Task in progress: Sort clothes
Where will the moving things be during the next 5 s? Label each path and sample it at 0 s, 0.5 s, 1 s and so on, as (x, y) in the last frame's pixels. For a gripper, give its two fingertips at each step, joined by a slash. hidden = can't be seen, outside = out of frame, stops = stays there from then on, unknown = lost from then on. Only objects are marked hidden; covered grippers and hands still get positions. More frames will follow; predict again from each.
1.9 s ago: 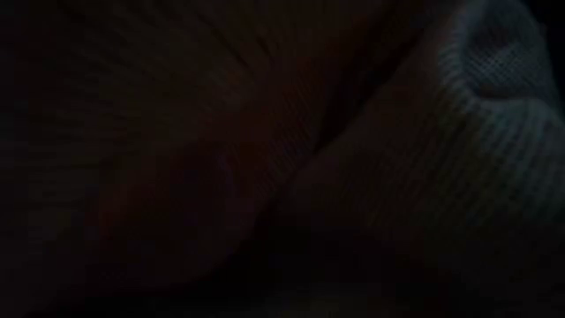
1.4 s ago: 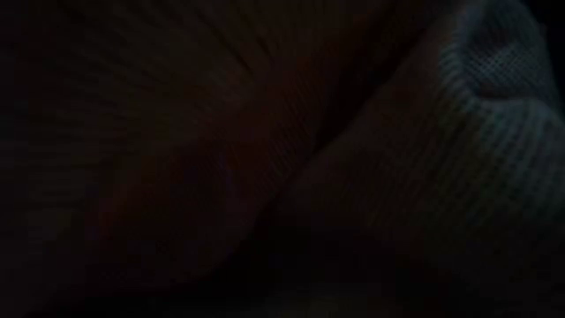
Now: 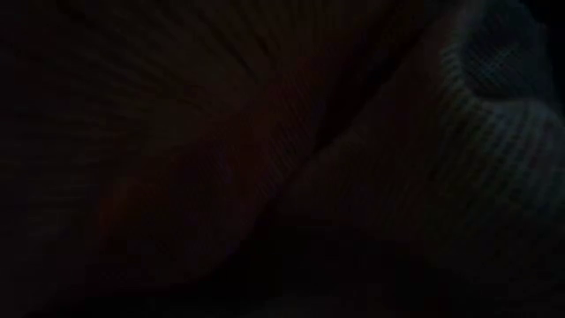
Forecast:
pink linen garment: (282, 150) (282, 150) (282, 150) (282, 150) (282, 148) (282, 146) (263, 155) (254, 159) (253, 159) (251, 159) (262, 125)

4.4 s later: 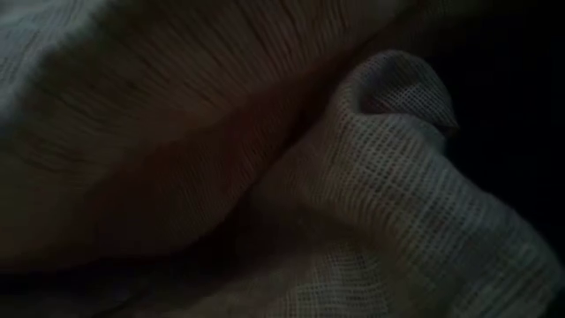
pink linen garment: (252, 159) (255, 142) (287, 57) (302, 35) (282, 110) (278, 122) (278, 122) (275, 121) stops
right gripper: outside outside outside outside outside outside (406, 64)/(411, 68) (342, 37)/(347, 40) (277, 11)/(282, 12) (359, 30)/(364, 33) (409, 94)/(417, 104)

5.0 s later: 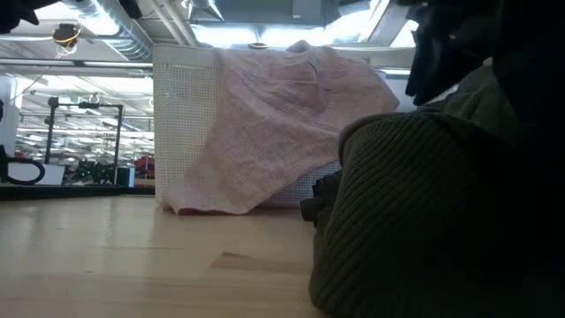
pink linen garment: (272, 121) (270, 120) (268, 120) (284, 82) (296, 64) (297, 73) (299, 79) (301, 86) (294, 94) (281, 104) (269, 147)
right gripper: (409, 94)/(417, 104) (374, 79)/(381, 86) (340, 63)/(345, 68) outside outside outside outside (336, 3)/(368, 18) (321, 6)/(344, 18) (295, 12)/(304, 18) (299, 17)/(312, 24)

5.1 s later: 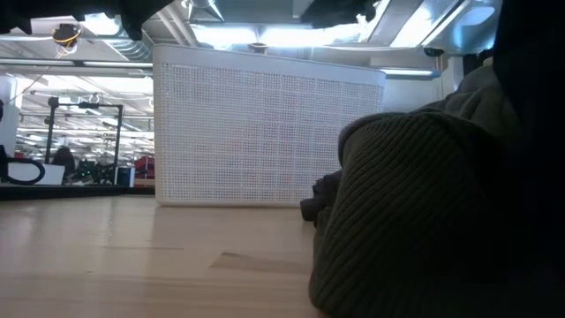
left gripper: outside (175, 6)/(181, 24) (173, 4)/(179, 22) (164, 15)/(171, 33) (154, 26)/(162, 44) (145, 36)/(154, 55) (146, 49)/(155, 66) (148, 63)/(156, 76) stops

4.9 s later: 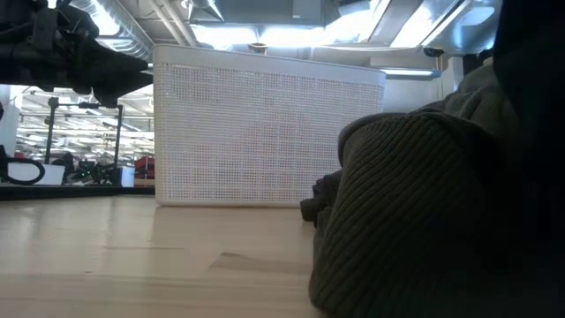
khaki shorts with dark waistband: hidden hidden hidden hidden (487, 75) (449, 22) (339, 45) (334, 81) (334, 98) (334, 104) (334, 104)

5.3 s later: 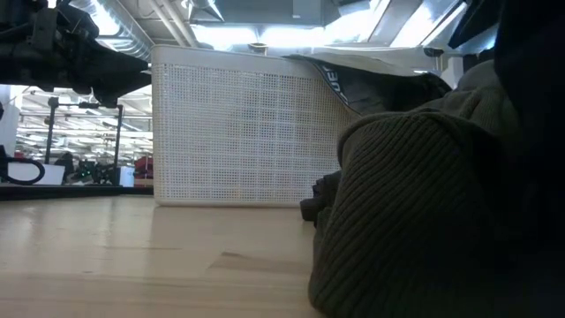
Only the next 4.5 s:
khaki shorts with dark waistband: (334, 104) (334, 104) (334, 103) (327, 87) (310, 78) (301, 79) (304, 78) (308, 78) stops
right gripper: (450, 46)/(484, 81) (426, 56)/(468, 92) (397, 62)/(420, 85) outside outside outside outside outside outside outside

